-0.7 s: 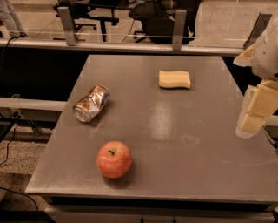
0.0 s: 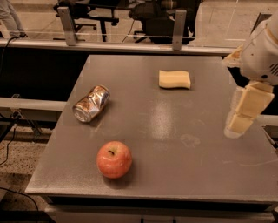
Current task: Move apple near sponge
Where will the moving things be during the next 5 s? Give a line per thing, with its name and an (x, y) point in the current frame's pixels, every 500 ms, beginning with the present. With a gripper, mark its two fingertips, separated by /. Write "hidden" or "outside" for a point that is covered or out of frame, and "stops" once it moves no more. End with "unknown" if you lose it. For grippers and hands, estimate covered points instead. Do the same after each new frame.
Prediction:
red apple: (114, 160) (114, 160) (114, 160) (114, 160) (114, 160) (114, 160) (114, 159) (116, 155) (124, 145) (146, 120) (166, 106)
robot gripper with yellow fingers: (232, 134)/(223, 62) (205, 142)/(194, 71) (181, 154)/(167, 83) (158, 170)/(140, 97) (135, 185)/(113, 110) (125, 189)/(104, 118) (120, 186)/(102, 132) (118, 178)/(105, 140) (124, 166)/(114, 131) (144, 139)/(138, 107) (162, 122)/(160, 94)

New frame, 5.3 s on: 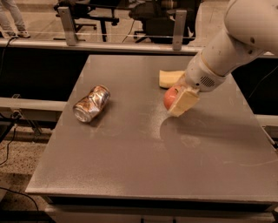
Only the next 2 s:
red apple: (178, 99) (186, 93) (190, 90) stops
robot gripper with yellow fingers: (173, 115)/(173, 88) (181, 107)/(183, 84) (185, 102)/(187, 81) stops

